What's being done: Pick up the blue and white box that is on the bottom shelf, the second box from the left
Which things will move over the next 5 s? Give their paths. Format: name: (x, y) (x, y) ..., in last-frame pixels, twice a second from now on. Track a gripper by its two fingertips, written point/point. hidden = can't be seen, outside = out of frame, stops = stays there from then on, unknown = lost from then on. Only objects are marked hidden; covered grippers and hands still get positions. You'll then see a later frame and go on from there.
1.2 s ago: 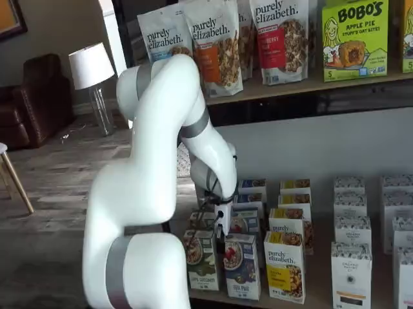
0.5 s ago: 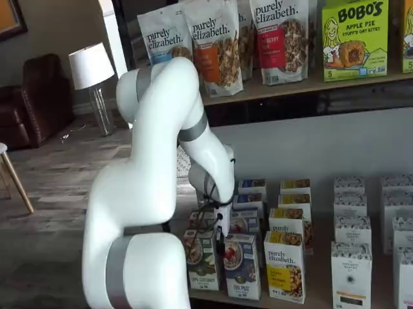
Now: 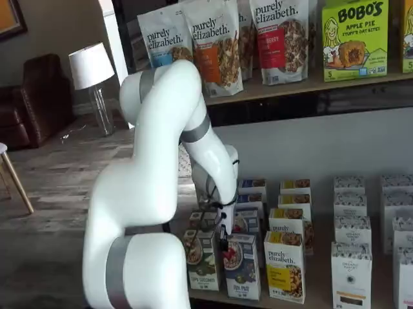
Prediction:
blue and white Flax Plus box: (242, 267) (242, 267) (242, 267) (242, 267) (242, 267) (242, 267) (242, 267) (242, 267) (241, 267) (238, 269) (234, 272)
gripper: (224, 249)/(229, 227) (229, 249)/(233, 228) (232, 249)/(236, 228) (234, 251)/(237, 232) (234, 254)/(238, 235) (234, 254)/(238, 235) (236, 253)/(239, 238) (237, 253)/(239, 239) (236, 252)/(239, 241) (233, 255)/(235, 244) (229, 256)/(232, 245)

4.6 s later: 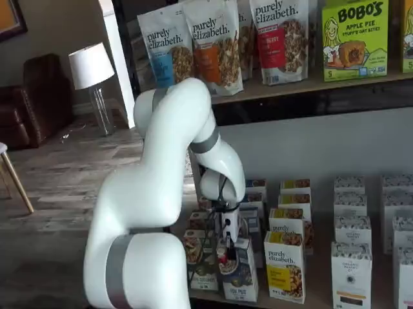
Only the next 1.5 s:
blue and white Flax Plus box: (237, 269) (234, 272) (228, 273) (217, 269)
gripper: (232, 255)/(235, 244) (229, 257)/(231, 245) (223, 257)/(226, 246) (212, 252)/(215, 241)

